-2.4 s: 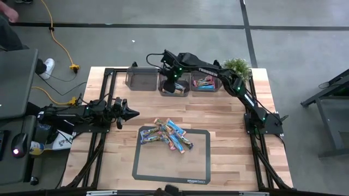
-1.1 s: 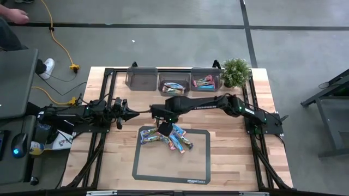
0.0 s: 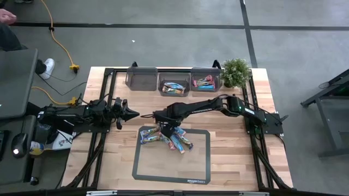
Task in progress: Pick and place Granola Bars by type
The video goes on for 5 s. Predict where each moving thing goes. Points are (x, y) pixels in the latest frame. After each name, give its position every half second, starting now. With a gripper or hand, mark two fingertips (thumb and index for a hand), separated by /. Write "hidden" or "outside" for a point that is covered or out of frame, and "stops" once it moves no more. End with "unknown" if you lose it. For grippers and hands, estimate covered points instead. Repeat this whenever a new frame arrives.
blue granola bar: (176, 127) (176, 127) (176, 127) (176, 127) (176, 127) (176, 127) (171, 120) (162, 113) (151, 111) (141, 99) (146, 70)
hand on the left: (15, 17)/(13, 22) (27, 9)/(27, 14) outside outside outside outside outside outside outside outside outside
robot's right gripper: (172, 128)/(176, 122) (170, 124)/(175, 119) (170, 127)/(175, 121) (170, 126)/(174, 121) (173, 125)/(176, 122) (174, 125)/(175, 123) (167, 118)/(169, 116) (155, 110)/(157, 108) (145, 109)/(145, 108) (136, 98)/(135, 97) (141, 67)/(141, 65)

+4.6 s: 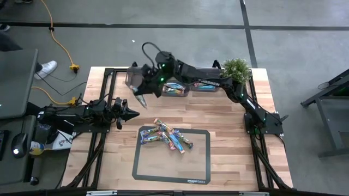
blue granola bar: (139, 96) (148, 63) (159, 41) (168, 41) (171, 73) (172, 80) (173, 84) (175, 84) (176, 84) hidden (176, 84)
hand on the left: outside outside outside (15, 21)/(26, 26) (18, 22)/(28, 27) (10, 23)/(17, 28) (3, 25)/(7, 29) outside outside outside outside
hand on the right: outside outside outside (191, 183)/(189, 175) (190, 192)/(189, 186) (190, 194)/(190, 188) (190, 194)/(189, 188) outside outside outside outside
robot's right gripper: (135, 94)/(134, 93) (143, 60)/(143, 58) (156, 38)/(157, 36) (168, 46)/(169, 44) (173, 77)/(173, 75) (174, 85)/(174, 83) (173, 87)/(173, 82) (165, 77)/(167, 72) (154, 85)/(153, 81) (152, 105)/(152, 100) (154, 117)/(156, 110)

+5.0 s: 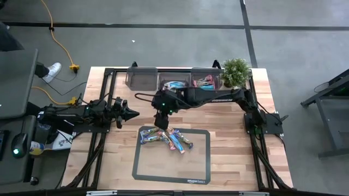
robot's right gripper: (154, 117)/(156, 110) (150, 121)/(152, 114) (160, 124)/(162, 118) (166, 128)/(169, 123) (165, 130)/(168, 125) (165, 132)/(168, 127) (166, 131)/(168, 127) (166, 130)/(168, 126) (166, 130)/(168, 126) (166, 129)/(168, 126) (166, 122)/(167, 119)

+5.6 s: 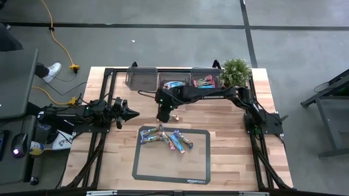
gold and brown granola bar: (168, 116) (168, 118) (168, 117) (168, 117) (168, 118) (168, 118) (168, 117) (167, 117) (165, 115) (155, 106) (148, 83)
robot's right gripper: (161, 110)/(162, 108) (165, 116)/(164, 113) (169, 120)/(169, 114) (164, 119)/(163, 112) (163, 120)/(162, 114) (166, 122)/(165, 116) (166, 122)/(165, 117) (164, 120)/(164, 118) (160, 118)/(159, 116) (151, 108)/(151, 106) (141, 84)/(142, 81)

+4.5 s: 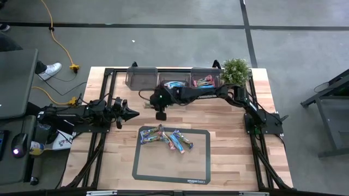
gold and brown granola bar: (155, 106) (148, 83) (155, 71) (165, 65) (172, 68) (174, 80) (175, 86) (175, 88) (175, 89) stops
hand on the right: outside outside outside (181, 195)/(181, 191) (187, 192)/(186, 186) (189, 194)/(189, 189) outside outside outside outside outside
robot's right gripper: (151, 108)/(151, 106) (141, 84)/(142, 81) (143, 68)/(144, 66) (162, 67)/(163, 65) (170, 71)/(170, 69) (169, 82)/(170, 80) (173, 89)/(173, 88) (173, 89)/(173, 88) (173, 91)/(174, 88) (172, 92)/(173, 88) (165, 80)/(166, 76)

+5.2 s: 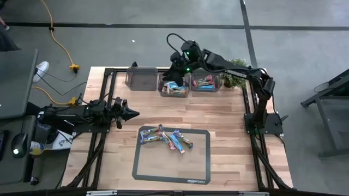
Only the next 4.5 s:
robot's right gripper: (162, 80)/(162, 76) (157, 108)/(156, 106) (163, 140)/(165, 137) (166, 145)/(170, 141) (170, 153)/(175, 149) (175, 150)/(180, 145) (174, 150)/(180, 144) (177, 151)/(183, 145) stops

